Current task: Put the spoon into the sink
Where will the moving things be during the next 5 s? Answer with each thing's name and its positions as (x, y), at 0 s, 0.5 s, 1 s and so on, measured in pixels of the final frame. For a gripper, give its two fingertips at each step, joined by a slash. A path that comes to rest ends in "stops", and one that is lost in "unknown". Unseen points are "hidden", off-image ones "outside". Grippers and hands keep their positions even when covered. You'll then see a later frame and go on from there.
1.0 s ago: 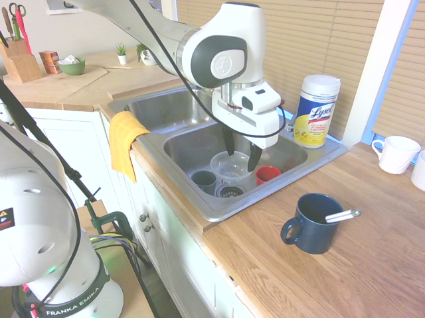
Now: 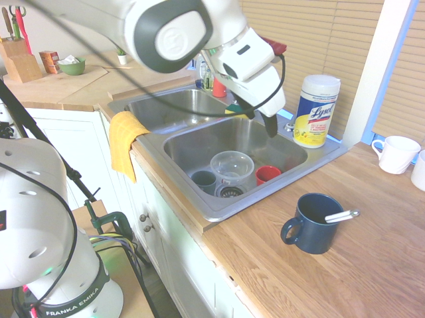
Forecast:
metal spoon: (331, 219) (331, 219) (331, 219) (331, 219) hidden hidden (331, 219) (331, 218) (331, 203) (322, 158) (285, 138)
gripper: (272, 132)/(251, 115) (319, 127)/(300, 101) (337, 178)/(319, 145) (338, 221)/(321, 183) (340, 236)/(323, 197) (339, 234)/(325, 198) (331, 227)/(324, 207) (332, 219)/(331, 217) (336, 209)/(336, 208) (330, 154)/(329, 153) (294, 129)/(293, 128)

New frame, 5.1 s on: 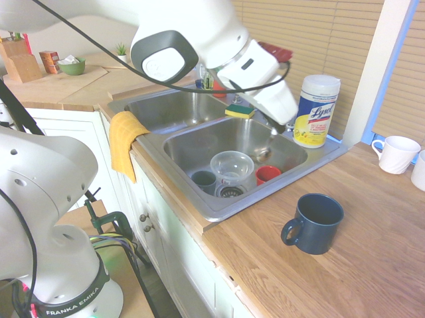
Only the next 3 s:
metal spoon: (272, 137) (244, 144) (235, 159) (234, 170) (240, 180) (247, 186) (251, 189)
gripper: (279, 129)/(279, 128) (249, 133)/(248, 133) (242, 148)/(241, 148) (241, 162)/(241, 162) (247, 172)/(246, 172) (254, 180)/(253, 180) (256, 185)/(256, 185)

